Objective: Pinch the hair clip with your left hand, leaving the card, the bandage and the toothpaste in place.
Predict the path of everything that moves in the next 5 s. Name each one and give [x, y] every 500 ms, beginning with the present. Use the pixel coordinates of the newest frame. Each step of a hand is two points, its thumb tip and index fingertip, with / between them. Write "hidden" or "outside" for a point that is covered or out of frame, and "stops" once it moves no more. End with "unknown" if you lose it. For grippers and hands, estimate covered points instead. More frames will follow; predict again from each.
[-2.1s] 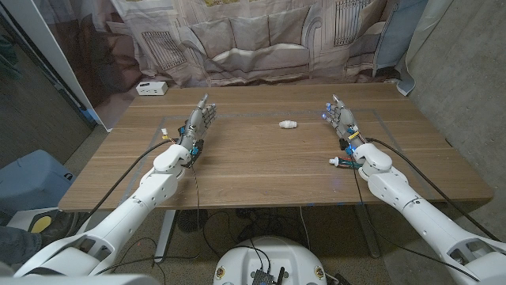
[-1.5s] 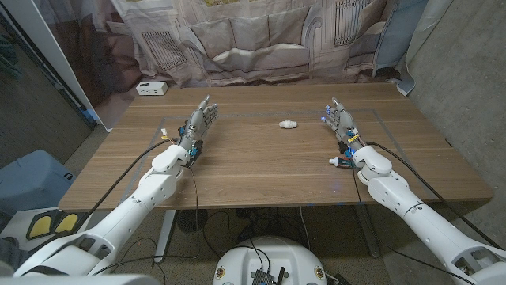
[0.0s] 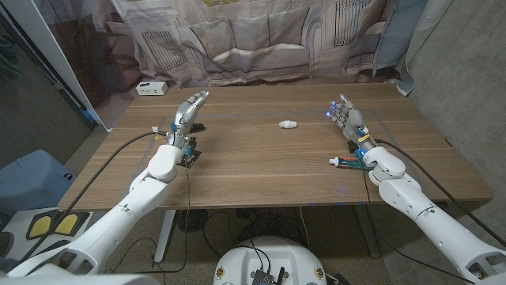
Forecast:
left robot hand: [208, 93]/[204, 93] [203, 92]/[195, 89] [198, 90]/[186, 86] [196, 92]/[182, 84] [196, 93]/[181, 83] [196, 97]/[180, 84] [195, 102]/[181, 88] [193, 108]/[182, 93] [188, 115]/[184, 98] [185, 118]/[184, 102] [186, 121]/[185, 106]

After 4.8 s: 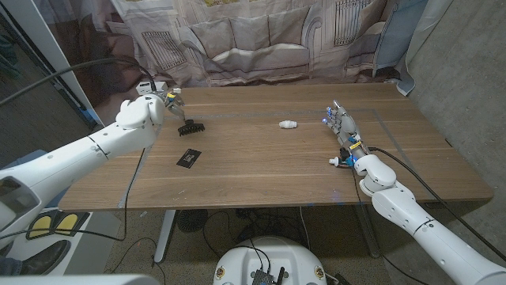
left robot hand: [185, 120]/[184, 105] [187, 123]/[187, 109] [189, 126]/[188, 112] [190, 127]/[191, 114] [191, 128]/[193, 115] [191, 129]/[194, 116] [192, 130]/[194, 117] [192, 130]/[195, 118] [192, 130]/[195, 119] stops

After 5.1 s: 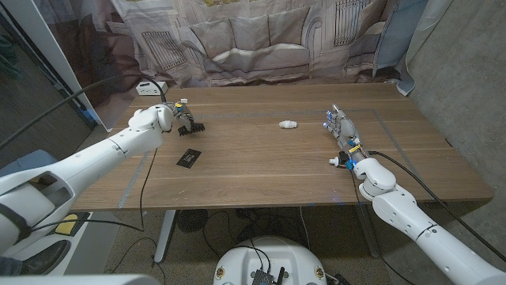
black claw hair clip: [191, 128] [191, 128] [191, 128] [192, 128] [193, 126] [193, 125] [194, 123] [194, 121] [195, 119] stops
left robot hand: [190, 131]/[193, 122] [190, 131]/[193, 123] [191, 131]/[194, 123] [192, 130]/[194, 122] [193, 128]/[195, 120] [193, 126]/[195, 118] [194, 124]/[195, 116] [194, 121]/[196, 114] [194, 119]/[197, 112] stops

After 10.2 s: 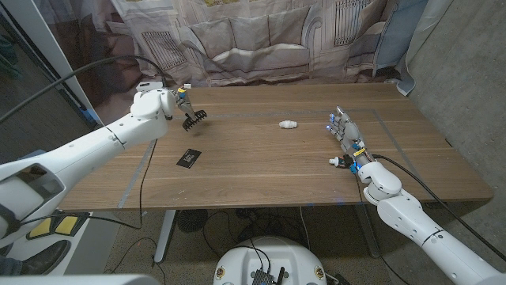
black claw hair clip: [194, 120] [192, 121] [191, 123] [191, 125] [193, 126] [195, 128] stops
left robot hand: [195, 120]/[193, 112] [194, 121]/[192, 113] [193, 123]/[190, 116] [193, 124]/[191, 117] [194, 125]/[193, 119] [196, 127]/[195, 120] [198, 129]/[197, 122] [199, 130]/[197, 122] [201, 130]/[198, 121] [204, 129]/[199, 120] [207, 127]/[201, 117]

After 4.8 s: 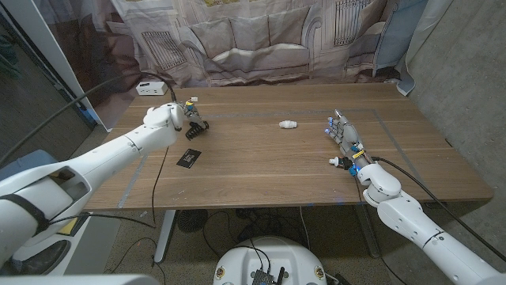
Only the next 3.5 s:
left robot hand: [206, 128]/[200, 119] [208, 125]/[202, 115] [210, 119]/[205, 111] [218, 114]/[210, 107] [224, 110]/[216, 103] [233, 103]/[224, 98] [236, 100]/[230, 97] [236, 97]/[232, 97]
right robot hand: [336, 110]/[330, 119] [334, 110]/[328, 119] [332, 109]/[327, 118] [334, 109]/[327, 116] [342, 106]/[333, 114] [344, 104]/[334, 110] stops

